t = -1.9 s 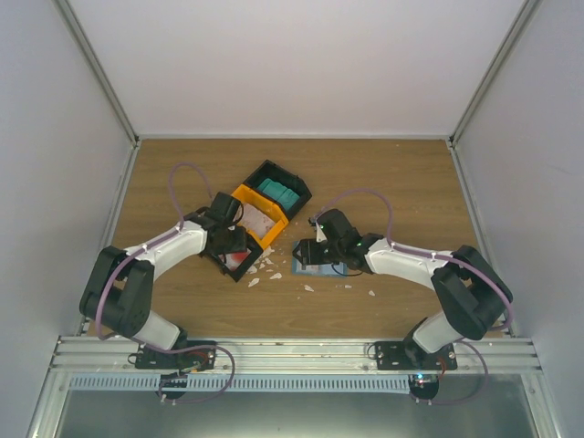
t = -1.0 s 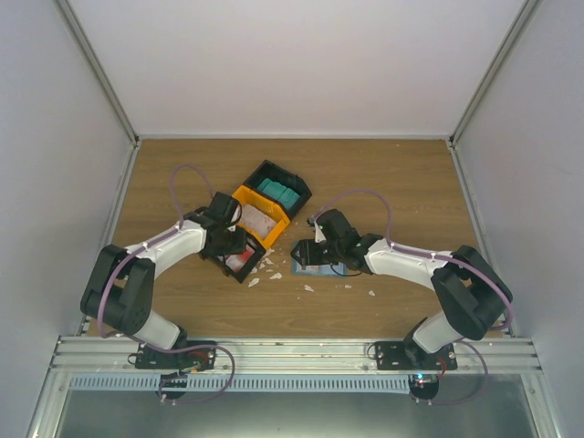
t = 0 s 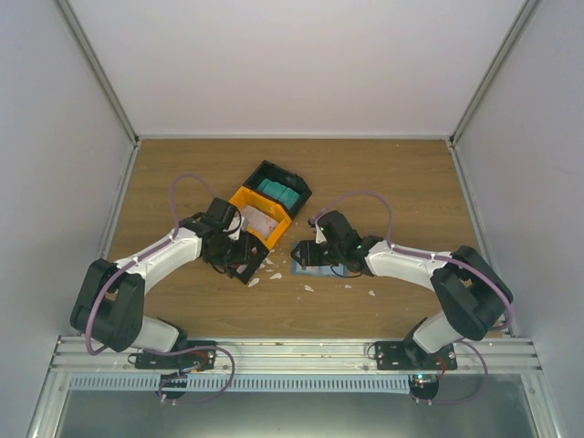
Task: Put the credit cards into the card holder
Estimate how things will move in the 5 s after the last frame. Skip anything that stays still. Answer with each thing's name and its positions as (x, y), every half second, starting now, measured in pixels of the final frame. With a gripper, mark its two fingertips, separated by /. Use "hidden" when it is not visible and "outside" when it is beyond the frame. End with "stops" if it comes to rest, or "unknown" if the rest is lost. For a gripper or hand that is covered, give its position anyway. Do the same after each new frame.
red and white credit card: (243, 260) (243, 260) (246, 259) (246, 244) (251, 229) (262, 217) (267, 211) (268, 216) (269, 220) stops
red and white credit card: (243, 260) (243, 260) (246, 259) (246, 244) (251, 229) (262, 217) (267, 212) (268, 217) (268, 221) stops
robot's left gripper: (245, 260)/(254, 259) (247, 260)/(253, 260) (247, 258)/(249, 257) (238, 245)/(239, 245) (248, 220)/(249, 220) (256, 215)/(256, 215) (247, 214)/(253, 212) (251, 224)/(255, 223) (253, 226)/(255, 225) (248, 227)/(252, 226) (247, 221)/(253, 221)
robot's right gripper: (292, 254)/(306, 254) (292, 255)/(306, 254) (291, 256)/(306, 255) (282, 252)/(297, 251) (264, 237)/(275, 233) (260, 226)/(262, 224) (268, 217)/(268, 216) (269, 223)/(269, 223) (271, 226)/(271, 226) stops

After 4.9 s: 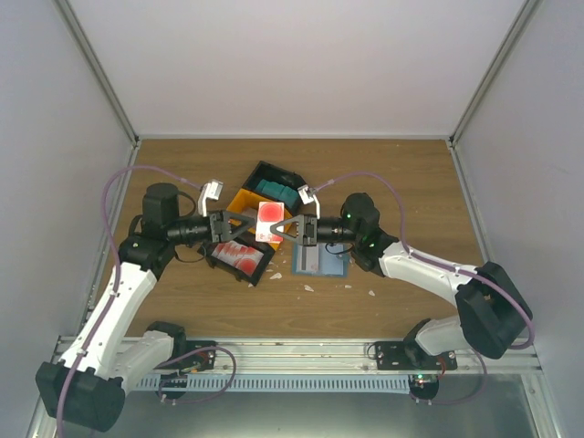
red and white credit card: (270, 222) (269, 222) (269, 222) (268, 222) (269, 224) (271, 224) (283, 223) (304, 221) (320, 225) (328, 239) (333, 252)
red and white credit card: (269, 223) (269, 222) (269, 222) (268, 222) (269, 224) (270, 224) (273, 222) (270, 214) (266, 218) (274, 242) (279, 260)
robot's left gripper: (247, 221)/(253, 221) (251, 227)/(255, 227) (252, 229)/(255, 229) (251, 229)/(255, 229) (254, 231)/(256, 231) (261, 235)/(262, 235) (268, 235)/(268, 235) (262, 218)/(262, 218) (263, 226)/(263, 226) (290, 267)/(291, 267) (275, 265)/(276, 265)
robot's right gripper: (271, 229)/(271, 229) (270, 229)/(270, 229) (270, 229)/(270, 229) (270, 229)/(270, 229) (269, 231)/(269, 231) (270, 232)/(270, 232) (280, 233)/(281, 233) (302, 228)/(302, 227) (329, 227)/(329, 227) (335, 253)/(335, 253) (332, 257)/(332, 257)

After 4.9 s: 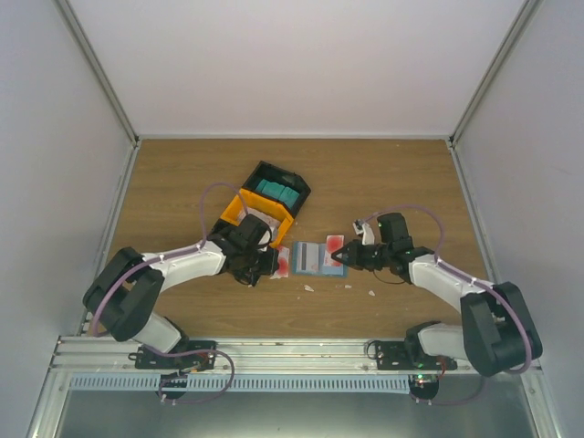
red and white credit card: (334, 251) (328, 256) (323, 258) (320, 257) (317, 255) (320, 254) (322, 254) (324, 253) stops
red and white credit card: (280, 262) (268, 251) (272, 255) (279, 256) (285, 256) (286, 256) stops
robot's left gripper: (277, 266)/(277, 266) (264, 256)/(265, 256) (270, 261)/(271, 261) (277, 263)/(278, 263) (283, 263)/(284, 263) stops
robot's right gripper: (333, 256)/(333, 256) (327, 261)/(327, 262) (322, 265)/(322, 265) (319, 264)/(319, 264) (316, 260)/(316, 260) (319, 259)/(320, 260) (322, 257)/(328, 260) (320, 253)/(330, 257) (317, 250)/(329, 253) (322, 252)/(333, 255) (331, 253)/(333, 254)

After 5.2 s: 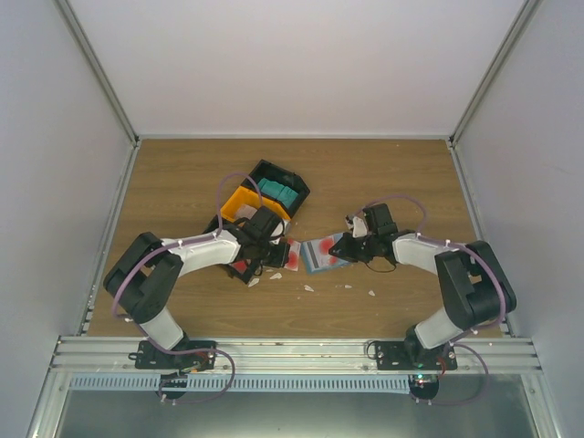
red and white credit card: (328, 251) (322, 254) (319, 255) stops
red and white credit card: (291, 255) (292, 253) (293, 253) (292, 253) (290, 256) (290, 260) (291, 261) (292, 257) (291, 249) (294, 243) (313, 247)
robot's left gripper: (287, 260)/(287, 260) (287, 259)/(288, 259) (288, 259)/(289, 259) (289, 259)/(290, 259) (289, 259)/(290, 259) (288, 267)/(288, 267) (288, 269)/(289, 269) (289, 268)/(290, 268) (288, 264)/(288, 264) (290, 251)/(291, 251) (311, 254)/(312, 254)
robot's right gripper: (330, 252)/(331, 252) (326, 255)/(326, 255) (323, 256)/(323, 256) (320, 257)/(321, 257) (332, 253)/(343, 257) (312, 255)/(330, 258) (312, 253)/(334, 256) (307, 256)/(325, 258) (311, 250)/(331, 251) (346, 249)/(367, 254) (345, 261)/(363, 264)

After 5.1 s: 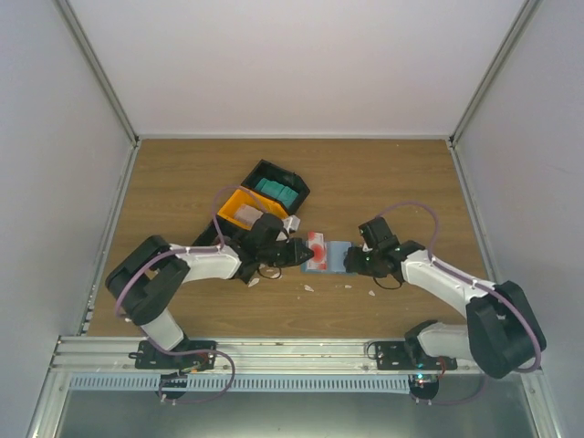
red and white credit card: (316, 247) (318, 251) (320, 253) (322, 254) (324, 255) (325, 255) (328, 255) (332, 256) stops
robot's left gripper: (312, 255)/(313, 255) (317, 259)/(317, 259) (318, 259)/(319, 259) (320, 260)/(321, 259) (320, 262)/(320, 262) (324, 262)/(324, 261) (323, 262)/(323, 262) (329, 263)/(330, 263) (332, 266)/(332, 266) stops

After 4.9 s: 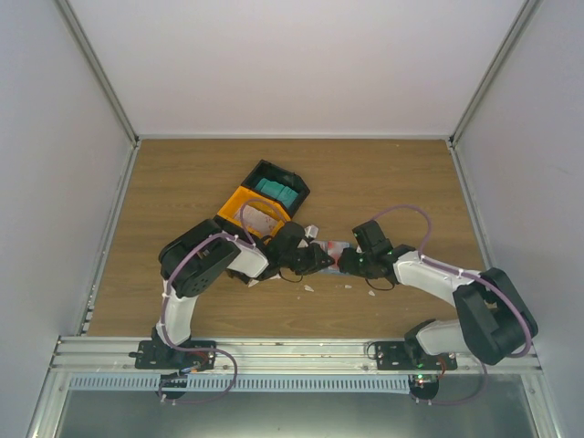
red and white credit card: (316, 256) (316, 255) hidden hidden hidden hidden hidden hidden hidden (329, 245) (329, 242)
red and white credit card: (336, 256) (336, 256) (337, 256) (339, 257) (338, 259) (337, 259) (336, 258) (335, 258) (334, 256) (348, 250) hidden
blue card holder: (327, 257) (326, 257) (326, 257) (326, 257) (325, 257) (324, 257) (324, 257) (324, 257) (324, 255) (338, 250) (340, 246)
robot's left gripper: (332, 264)/(334, 262) (324, 262)/(333, 260) (321, 260)/(333, 259) (326, 263)/(340, 264) (319, 263)/(337, 264) (322, 258)/(334, 259) (324, 260)/(330, 261) (324, 261)/(328, 261) (323, 260)/(329, 261) (309, 231)/(321, 234) (290, 237)/(302, 239)
robot's right gripper: (338, 263)/(353, 266) (339, 266)/(354, 270) (341, 265)/(357, 269) (341, 265)/(357, 269) (346, 260)/(361, 265) (343, 261)/(353, 265) (338, 267)/(344, 269) (335, 266)/(340, 268) (333, 267)/(334, 267) (345, 259)/(346, 259) (346, 251)/(348, 252)

